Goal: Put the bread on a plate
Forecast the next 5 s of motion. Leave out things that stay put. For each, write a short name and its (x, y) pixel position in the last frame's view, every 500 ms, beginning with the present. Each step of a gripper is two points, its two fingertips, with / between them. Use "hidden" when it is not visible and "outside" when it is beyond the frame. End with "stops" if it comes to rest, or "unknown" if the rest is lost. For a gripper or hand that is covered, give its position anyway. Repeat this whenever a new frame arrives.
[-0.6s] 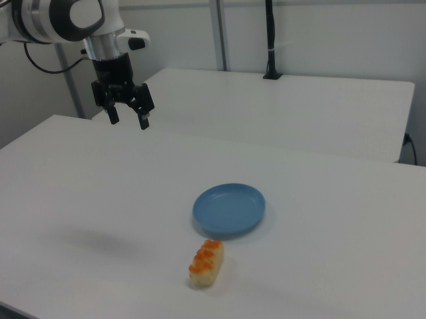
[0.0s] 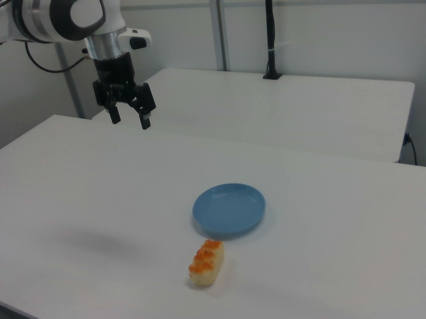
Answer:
toasted bread roll: (206, 263) (206, 263) (206, 263) (206, 263) (207, 262) (208, 262) (209, 259) (210, 241) (212, 223) (213, 205) (219, 203)
gripper: (147, 128)/(120, 124) (148, 129)/(121, 124) (167, 148)/(137, 143) (194, 220)/(161, 217) (219, 263)/(187, 257) (227, 273)/(195, 267) (225, 258)/(191, 251) (227, 266)/(200, 261) (219, 258)/(203, 254) (224, 208)/(209, 203) (230, 203)/(216, 199)

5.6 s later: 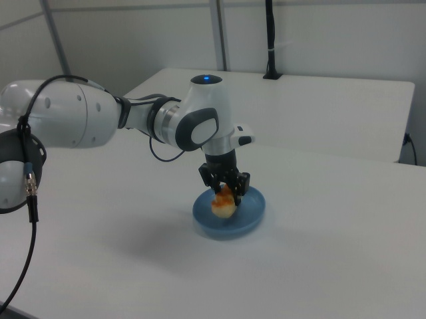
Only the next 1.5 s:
gripper: (238, 205)/(221, 200) (241, 206)/(220, 200) (234, 178)/(206, 173) (168, 128)/(140, 125)

